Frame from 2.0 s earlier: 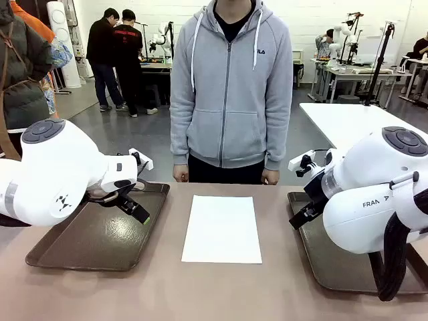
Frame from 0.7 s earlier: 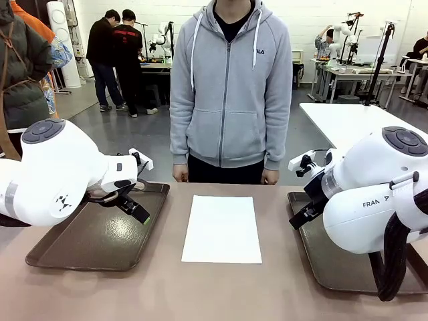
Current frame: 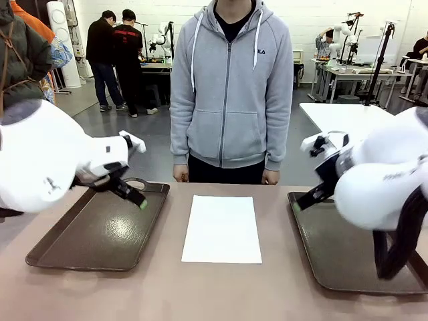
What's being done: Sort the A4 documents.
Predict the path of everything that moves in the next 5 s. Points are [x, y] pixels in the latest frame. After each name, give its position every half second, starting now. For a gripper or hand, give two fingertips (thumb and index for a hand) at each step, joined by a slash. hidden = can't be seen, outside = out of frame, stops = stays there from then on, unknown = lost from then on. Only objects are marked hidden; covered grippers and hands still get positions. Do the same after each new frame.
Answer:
white A4 sheet: [222, 228] [222, 228] [222, 228] [222, 228] [222, 228] [222, 228] [222, 228] [221, 228] [218, 220] [221, 188] [225, 157]
hand on the left: [186, 181]/[181, 183] [186, 181]/[181, 183] [186, 181]/[181, 183] [185, 181]/[180, 183] [185, 181]/[180, 183] [188, 179]/[184, 182] [197, 180]/[195, 183] [201, 197]/[190, 197] [195, 194]/[187, 191] [198, 172]/[191, 172] [201, 151]/[194, 152]
hand on the right: [263, 181]/[270, 185] [263, 182]/[270, 185] [263, 182]/[270, 185] [263, 183]/[270, 185] [263, 183]/[270, 185] [264, 183]/[270, 185] [266, 182]/[272, 185] [267, 182]/[273, 185] [270, 180]/[276, 181] [263, 164]/[268, 168] [256, 149]/[261, 156]
robot's left gripper: [143, 206]/[122, 193] [107, 165]/[85, 156] [86, 146]/[64, 142] [87, 151]/[66, 147] stops
robot's right gripper: [320, 195]/[297, 208] [373, 155]/[349, 162] [401, 136]/[378, 142] [402, 147]/[380, 154] [405, 151]/[383, 158] stops

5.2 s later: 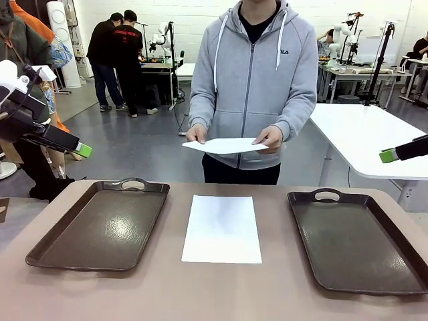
white A4 sheet: [226, 144] [227, 143] [228, 142] [233, 145] [238, 150] [233, 149] [231, 146] [234, 143] [237, 143] [241, 142] [240, 139]
hand on the left: [203, 142]/[196, 144] [205, 141]/[203, 145] [207, 140]/[209, 146] [207, 139]/[207, 144] [209, 140]/[203, 144] [205, 140]/[199, 146] [180, 145]/[168, 153] [158, 152]/[142, 162] [148, 159]/[128, 170] [139, 166]/[114, 177] [131, 169]/[105, 180]
hand on the right: [253, 143]/[257, 150] [254, 143]/[252, 149] [253, 142]/[248, 148] [249, 142]/[255, 148] [256, 143]/[264, 148] [255, 145]/[264, 149] [253, 144]/[261, 147] [255, 142]/[264, 146] [259, 142]/[268, 146] [263, 142]/[272, 146] [262, 140]/[270, 144]

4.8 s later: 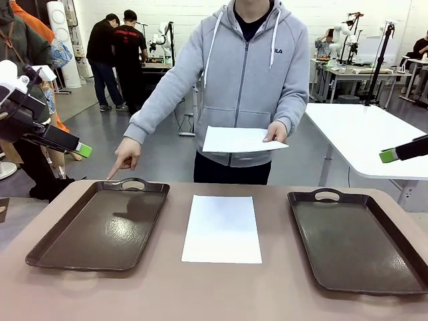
white A4 sheet: [241, 139] [239, 138] [237, 137] [235, 135] [232, 135] [228, 134] [225, 135] [223, 139] stops
hand on the left: [133, 168]/[107, 180] [128, 171]/[102, 181] [126, 173]/[101, 183] stops
hand on the right: [263, 140]/[272, 144] [260, 139]/[267, 145] [259, 137]/[263, 145] [257, 137]/[260, 145] [254, 136]/[257, 144] [251, 134]/[255, 143] [249, 135]/[255, 143] [247, 137]/[257, 142] stops
robot's left gripper: [88, 153]/[67, 148] [88, 153]/[67, 148] [96, 159]/[73, 159] [142, 143]/[122, 159] [179, 119]/[165, 143] [200, 114]/[190, 141] [204, 116]/[199, 144] [207, 121]/[203, 145] [202, 124]/[200, 139] [202, 132]/[202, 134] [202, 133]/[202, 134]

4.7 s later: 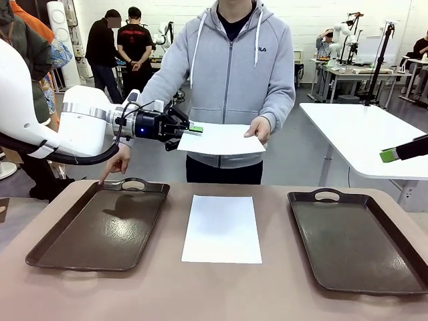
white A4 sheet: [221, 138] [221, 140] [220, 141] [219, 142] [215, 146] [203, 148] [192, 154] [153, 170] [128, 184] [125, 201] [121, 218]
hand on the right: [245, 136]/[256, 142] [245, 134]/[257, 142] [249, 137]/[255, 144] [254, 142]/[254, 147] [254, 143]/[253, 148] [256, 155]/[257, 159] [258, 177]/[265, 181] stops
robot's left gripper: [202, 132]/[202, 134] [202, 134]/[202, 134] [202, 133]/[202, 133] [202, 133]/[202, 133] [202, 133]/[202, 133] [202, 133]/[202, 133] [185, 136]/[185, 137] [135, 150]/[135, 150] [122, 164]/[122, 164] [116, 187]/[116, 187] [108, 198]/[108, 199]

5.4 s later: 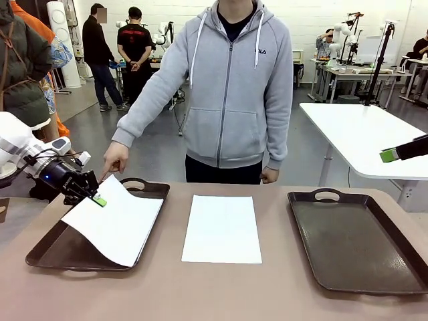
hand on the left: [122, 172]/[98, 182] [122, 171]/[98, 182] [121, 170]/[97, 181] [120, 169]/[96, 181] [120, 168]/[96, 179] [140, 170]/[121, 177] [172, 173]/[163, 175] [185, 175]/[180, 176] [186, 178]/[181, 179] stops
robot's left gripper: [103, 206]/[103, 206] [103, 214]/[103, 214] [96, 215]/[96, 215] [98, 214]/[92, 218] [101, 208]/[84, 218] [97, 202]/[75, 214] [104, 192]/[82, 207] [102, 194]/[80, 209] [102, 195]/[80, 209] [110, 197]/[86, 207] [120, 160]/[99, 161]

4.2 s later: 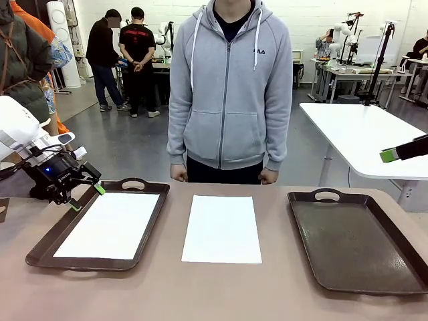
white A4 sheet: [222, 228] [222, 228] [222, 228] [222, 228] [222, 228] [222, 228] [222, 228] [222, 228] [221, 227] [224, 210] [230, 182]
hand on the left: [186, 179]/[182, 181] [186, 179]/[182, 181] [186, 179]/[182, 181] [186, 178]/[182, 180] [186, 178]/[182, 180] [190, 178]/[183, 180] [194, 177]/[185, 181] [198, 180]/[186, 184] [199, 195]/[186, 195] [201, 188]/[191, 190] [202, 167]/[199, 173]
hand on the right: [259, 177]/[263, 183] [259, 177]/[263, 183] [259, 178]/[263, 183] [259, 178]/[263, 183] [259, 177]/[263, 182] [258, 177]/[263, 181] [257, 176]/[262, 181] [254, 174]/[258, 180] [246, 167]/[246, 176] [246, 161]/[246, 170] [251, 155]/[255, 164]
robot's left gripper: [102, 195]/[80, 209] [119, 188]/[96, 193] [115, 148]/[98, 148] [85, 133]/[74, 135] [79, 128]/[61, 126] [83, 133]/[66, 133] stops

